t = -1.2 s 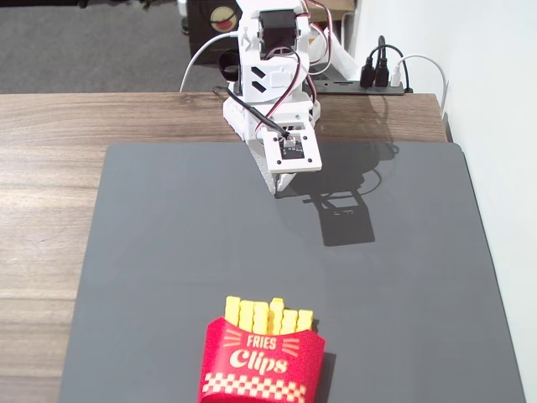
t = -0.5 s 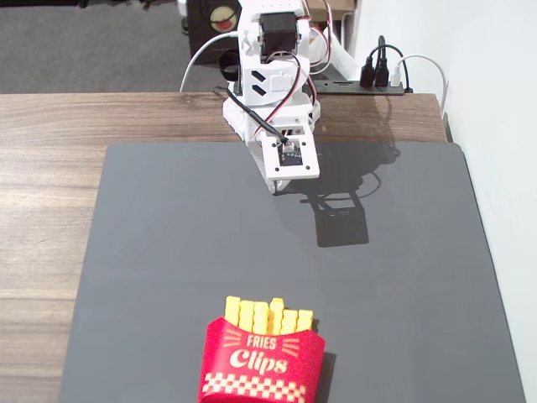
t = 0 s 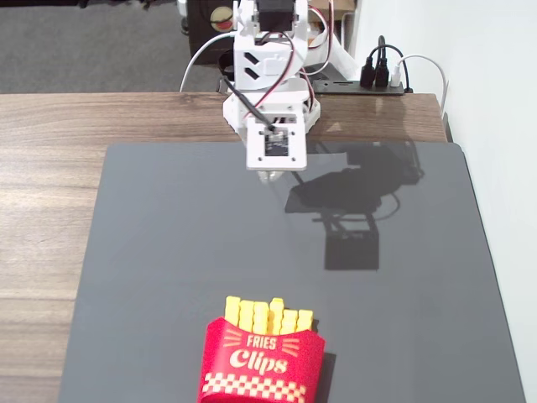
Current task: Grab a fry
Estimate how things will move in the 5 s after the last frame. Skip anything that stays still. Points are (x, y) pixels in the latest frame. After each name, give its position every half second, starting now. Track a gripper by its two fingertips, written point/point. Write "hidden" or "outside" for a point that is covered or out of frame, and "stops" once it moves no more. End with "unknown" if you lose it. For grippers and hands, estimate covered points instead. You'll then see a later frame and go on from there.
yellow crinkle fry clip: (271, 353) (271, 353) (271, 353) (271, 353) (271, 353) (270, 358) (271, 353) (269, 330) (266, 295) (265, 260) (269, 227)
yellow crinkle fry clip: (256, 355) (256, 355) (256, 355) (256, 355) (256, 355) (257, 361) (257, 357) (255, 343) (250, 323) (247, 311) (246, 311)
gripper: (267, 182)/(268, 182) (254, 204)/(273, 205) (246, 259)/(278, 259) (260, 301)/(293, 301) (264, 312)/(296, 312) (263, 318)/(282, 319) (267, 316)/(272, 317) (265, 284)/(270, 284) (260, 246)/(266, 246) (261, 214)/(266, 214) (267, 179)/(272, 179)

